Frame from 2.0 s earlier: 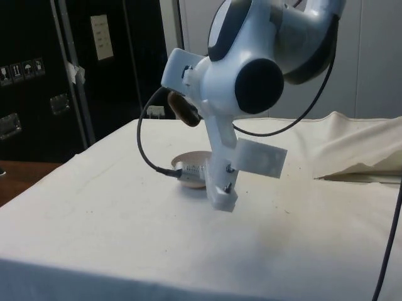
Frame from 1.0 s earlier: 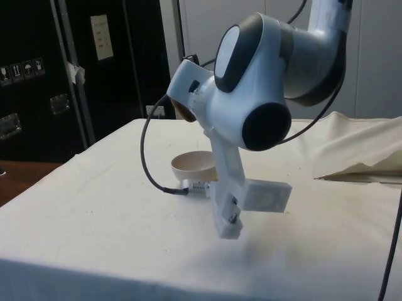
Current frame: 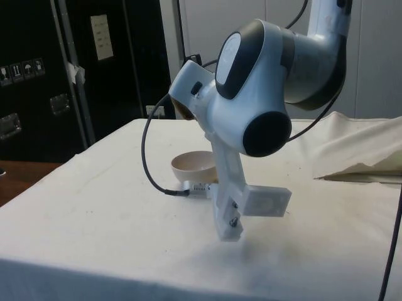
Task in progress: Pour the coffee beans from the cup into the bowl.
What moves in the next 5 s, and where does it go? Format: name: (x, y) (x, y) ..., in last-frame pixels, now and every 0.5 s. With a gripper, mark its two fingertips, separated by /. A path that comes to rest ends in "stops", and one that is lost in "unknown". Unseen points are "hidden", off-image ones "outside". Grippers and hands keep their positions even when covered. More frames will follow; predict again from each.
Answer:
small brown wooden cup: (189, 102) (188, 102) (185, 101) (181, 100) (179, 98) (177, 94) (173, 85) (170, 77) (173, 76) (181, 79) (185, 86)
robot gripper: (194, 100)/(200, 94) (193, 100)/(199, 94) (189, 98)/(195, 93) (184, 96)/(190, 92) (182, 93)/(188, 90) (178, 88)/(185, 85) (174, 78)/(180, 76) (171, 70)/(177, 68) (175, 70)/(181, 68) (183, 76)/(188, 73) (187, 84)/(191, 81)

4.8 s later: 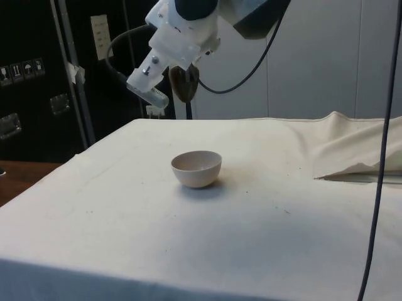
small brown wooden cup: (184, 83) (187, 91) (187, 97) (188, 104) (189, 111) (191, 118) (193, 124) (194, 128) (194, 132) (192, 134) (192, 135)
robot gripper: (187, 81)/(191, 78) (187, 88)/(192, 85) (187, 92)/(191, 89) (187, 98)/(191, 95) (189, 105)/(192, 101) (190, 111)/(194, 107) (192, 116)/(195, 113) (193, 121)/(196, 118) (192, 125)/(195, 122) (191, 127)/(194, 125) (191, 129)/(194, 127)

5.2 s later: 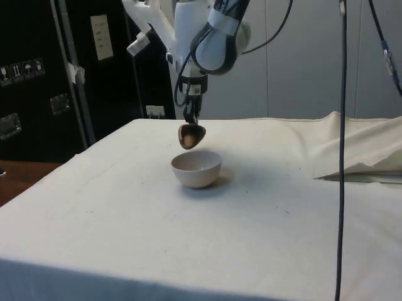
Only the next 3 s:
small brown wooden cup: (192, 136) (193, 137) (196, 138) (197, 141) (197, 144) stops
robot gripper: (191, 130)/(194, 127) (193, 131)/(196, 129) (196, 134)/(199, 131) (197, 136)/(202, 130) (196, 139)/(204, 128) (195, 132)/(205, 121) (192, 119)/(202, 109)

